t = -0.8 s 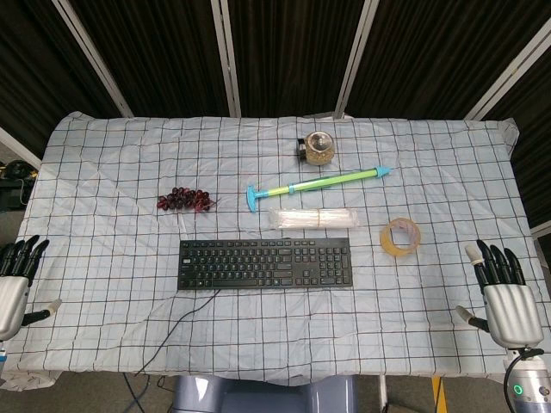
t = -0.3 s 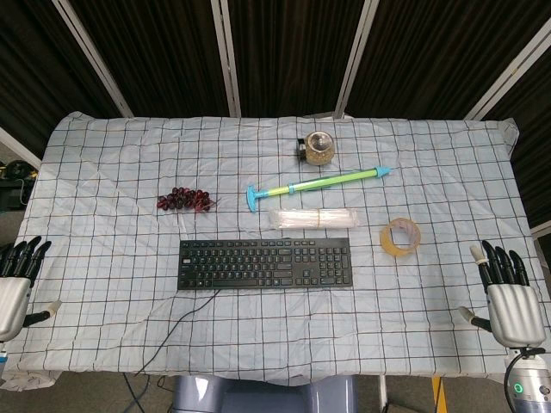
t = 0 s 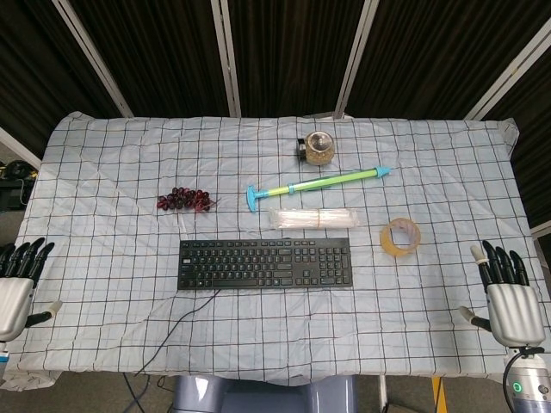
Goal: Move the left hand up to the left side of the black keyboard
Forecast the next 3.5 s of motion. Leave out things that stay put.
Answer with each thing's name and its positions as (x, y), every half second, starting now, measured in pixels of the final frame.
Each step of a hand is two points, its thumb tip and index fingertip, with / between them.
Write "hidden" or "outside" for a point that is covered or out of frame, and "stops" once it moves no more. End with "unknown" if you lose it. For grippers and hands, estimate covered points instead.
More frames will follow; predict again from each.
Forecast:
left robot hand: (59, 304)/(53, 244) (88, 307)/(101, 263) (112, 324)/(136, 288) (139, 320)/(162, 287) (152, 317)/(175, 279) (158, 318)/(181, 275) stops

